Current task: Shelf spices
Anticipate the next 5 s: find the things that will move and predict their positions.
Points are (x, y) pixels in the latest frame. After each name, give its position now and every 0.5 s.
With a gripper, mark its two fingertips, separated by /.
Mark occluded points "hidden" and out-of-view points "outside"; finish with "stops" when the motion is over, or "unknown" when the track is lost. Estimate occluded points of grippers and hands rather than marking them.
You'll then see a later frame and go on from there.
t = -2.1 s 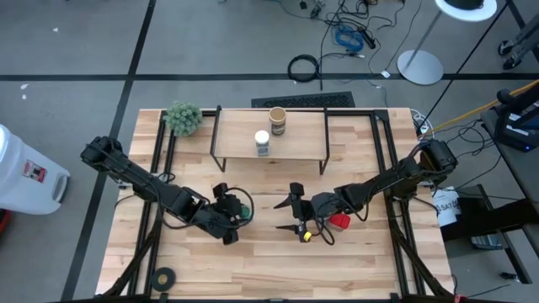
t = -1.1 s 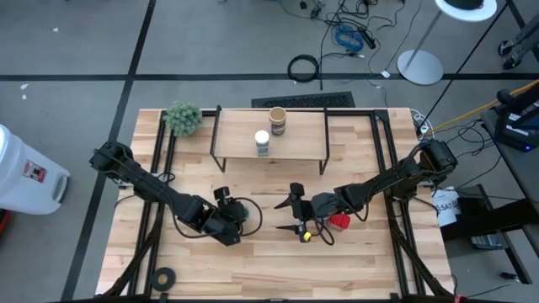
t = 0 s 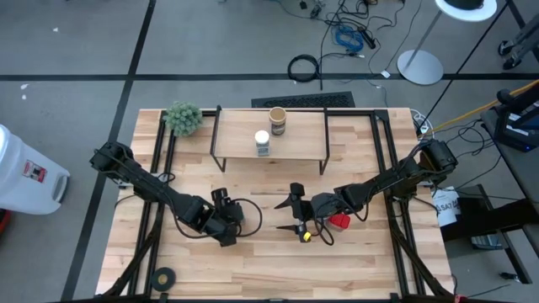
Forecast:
robot's left gripper: (237, 208)/(239, 222) (237, 209)/(239, 223) (239, 206)/(242, 225) (241, 198)/(245, 218) (246, 173)/(252, 193) (258, 147)/(264, 168) (260, 127)/(265, 147) (261, 129)/(264, 148) (263, 134)/(265, 152) (265, 134)/(267, 149) (265, 134)/(267, 146)
robot's right gripper: (277, 226)/(274, 208) (277, 226)/(274, 208) (277, 226)/(275, 209) (277, 226)/(275, 209) (277, 226)/(275, 208) (286, 223)/(284, 205) (289, 228)/(286, 210) stops

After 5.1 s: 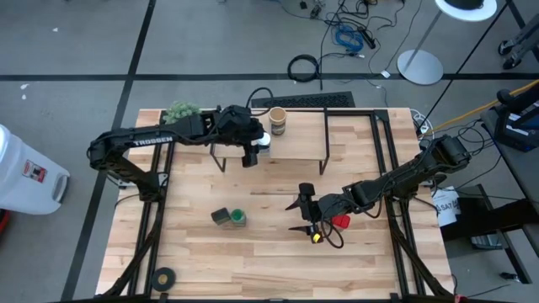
white-lidded spice jar: (264, 144) (267, 164) (272, 183) (281, 197) (292, 206) (295, 208) (289, 219) (282, 228) (268, 236) (251, 244) (217, 240)
robot's left gripper: (266, 135)/(267, 147) (272, 155)/(272, 168) (276, 176)/(275, 190) (286, 189)/(285, 203) (297, 198)/(296, 212) (300, 200)/(299, 213) (293, 212)/(292, 225) (287, 220)/(286, 232) (280, 232)/(279, 245) (255, 236)/(256, 250) (216, 233)/(221, 245)
robot's right gripper: (289, 228)/(286, 210) (289, 227)/(286, 209) (302, 226)/(300, 207) (310, 229)/(309, 209) (312, 228)/(311, 208) (314, 226)/(313, 208) (315, 226)/(313, 207) (314, 226)/(313, 208) (313, 224)/(313, 205) (313, 224)/(313, 205) (302, 225)/(302, 206)

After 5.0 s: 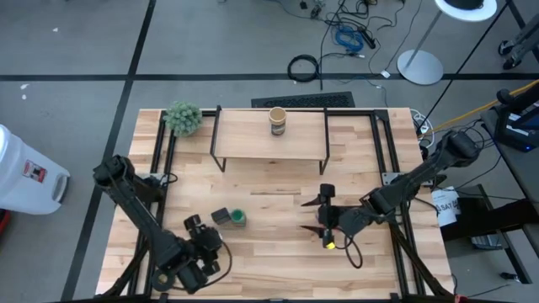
white-lidded spice jar: (215, 240) (211, 236) (211, 234) (211, 232) stops
robot's left gripper: (216, 232)/(220, 244) (211, 227)/(217, 239) (210, 223)/(216, 234) (211, 225)/(217, 236) (211, 223)/(218, 236) (210, 222)/(217, 235) (209, 220)/(215, 234) (209, 219)/(216, 232) (208, 215)/(217, 234) (211, 212)/(220, 232) (212, 211)/(221, 232)
robot's right gripper: (301, 224)/(301, 206) (294, 226)/(293, 207) (294, 226)/(293, 207) (294, 226)/(293, 207) (294, 227)/(293, 208) (294, 227)/(293, 208) (285, 230)/(283, 211) (269, 233)/(267, 214) (244, 223)/(245, 204) (237, 225)/(236, 205) (236, 221)/(235, 210)

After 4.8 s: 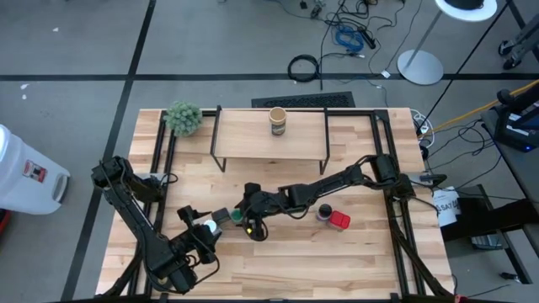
green-lidded spice jar: (237, 218) (239, 220) (256, 218) (281, 218) (301, 221) (306, 226) (312, 236) (323, 238) stops
robot's right gripper: (236, 224)/(235, 208) (238, 223)/(237, 212) (255, 223)/(253, 211) (282, 223)/(280, 211) (300, 227)/(300, 214) (301, 224)/(302, 212) (309, 243)/(309, 230) (325, 246)/(326, 234) (322, 240)/(325, 228) stops

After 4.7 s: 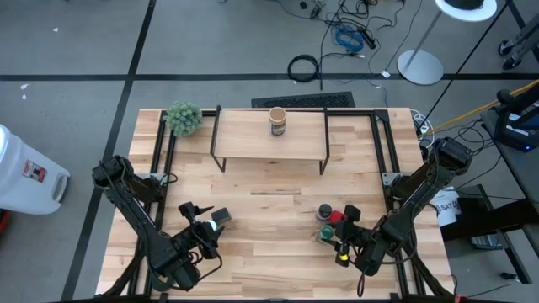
robot's left gripper: (214, 206)/(224, 226) (214, 206)/(224, 226) (214, 206)/(224, 226) (214, 206)/(224, 226) (214, 207)/(224, 226) (217, 203)/(228, 223) (233, 177)/(245, 196) (263, 136)/(272, 157) (273, 102)/(279, 123) stops
robot's right gripper: (323, 238)/(326, 226) (322, 240)/(325, 229) (323, 239)/(325, 227) (322, 239)/(325, 225) (322, 238)/(326, 223) (324, 226)/(330, 211) (319, 209)/(326, 194) (316, 199)/(322, 185) (313, 183)/(319, 169) (302, 188)/(306, 174) (296, 193)/(299, 178)

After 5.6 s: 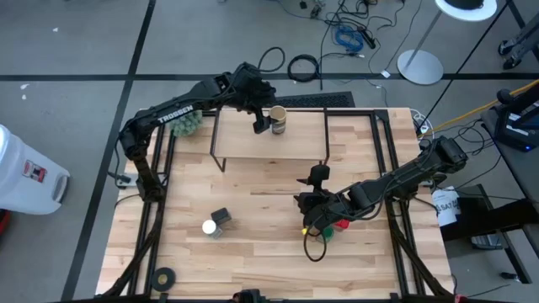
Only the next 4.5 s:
tan-lidded spice jar: (278, 120) (278, 122) (279, 123) (278, 125) (278, 127) (276, 130) (271, 136) (261, 158) (247, 190) (248, 200)
robot's left gripper: (272, 101)/(277, 122) (276, 107)/(279, 127) (279, 111)/(280, 128) (278, 115)/(279, 131) (278, 117)/(279, 133) (278, 117)/(279, 132) (275, 120)/(276, 135) (261, 149)/(261, 166) (250, 177)/(249, 195) (251, 191)/(251, 209)
robot's right gripper: (295, 194)/(297, 180) (295, 194)/(297, 180) (295, 194)/(297, 180) (295, 194)/(297, 180) (295, 194)/(297, 180) (295, 194)/(297, 180) (296, 194)/(298, 180) (297, 194)/(299, 179) (297, 195)/(299, 180) (292, 208)/(295, 193)

